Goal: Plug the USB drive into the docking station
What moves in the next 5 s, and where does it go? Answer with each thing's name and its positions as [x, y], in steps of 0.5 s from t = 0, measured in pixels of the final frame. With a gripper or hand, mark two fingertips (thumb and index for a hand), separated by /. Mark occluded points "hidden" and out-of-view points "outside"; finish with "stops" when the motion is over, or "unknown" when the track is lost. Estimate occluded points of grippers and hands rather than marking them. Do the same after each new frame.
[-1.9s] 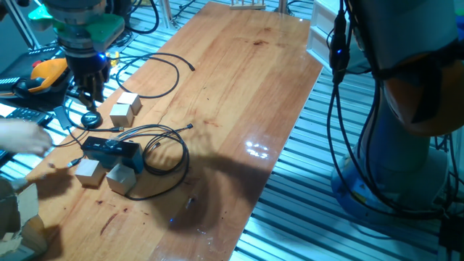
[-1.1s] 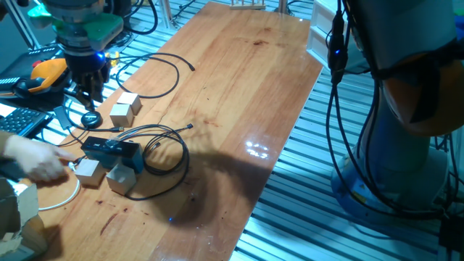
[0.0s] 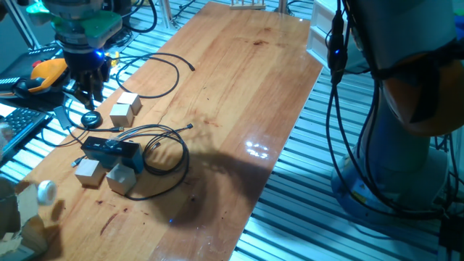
white USB cable with round puck: [42, 188] [83, 173] [98, 172] [105, 169] [111, 170] [120, 173] [120, 172] [121, 173] [122, 173] stops
human hand: [10, 129]/[7, 138] [49, 120]/[54, 131] [70, 119]/[70, 129] [84, 118]/[86, 127] [86, 118]/[92, 126] [89, 116]/[96, 125] [92, 117]/[100, 124] [96, 118]/[104, 121] [96, 118]/[105, 119] [92, 118]/[103, 119] [71, 121]/[81, 124]
gripper: [89, 105]/[97, 98] [90, 106]/[97, 98] [88, 112]/[101, 99] [89, 113]/[102, 100] [89, 117]/[102, 105] [92, 115]/[100, 108] [93, 114]/[99, 109] [96, 112]/[98, 111] stops

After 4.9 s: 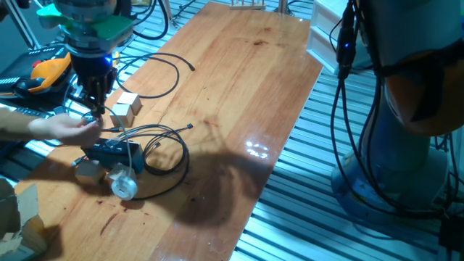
white USB cable with round puck: [124, 170] [125, 173] [131, 178] [135, 180] [137, 181] stops
human hand: [85, 122]/[99, 123] [14, 119]/[9, 130] outside outside outside outside outside outside outside outside outside
gripper: [97, 112]/[99, 110] [99, 115]/[101, 113] [103, 123]/[105, 121] [108, 131]/[109, 129] [110, 139]/[112, 137] [115, 140]/[117, 138] [118, 145]/[120, 142] stops

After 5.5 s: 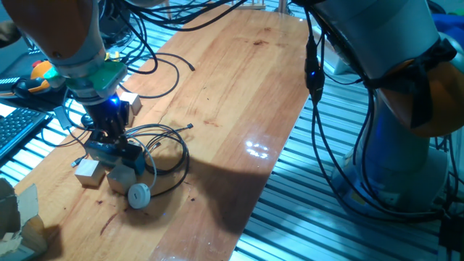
gripper: [120, 143]/[121, 141] [119, 144]/[121, 141] [120, 143]/[122, 141] [121, 144]/[122, 142] [121, 144]/[122, 142] [121, 145]/[122, 143] [120, 146]/[122, 144] [119, 147]/[121, 144] [117, 149]/[122, 141] [103, 145]/[116, 132] [99, 122]/[108, 113]

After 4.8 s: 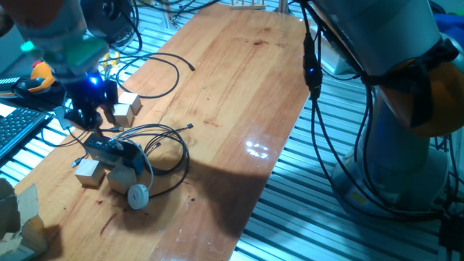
gripper: [99, 134]/[111, 122] [100, 98]/[102, 96] [110, 71]/[110, 71] [116, 66]/[116, 66] stops

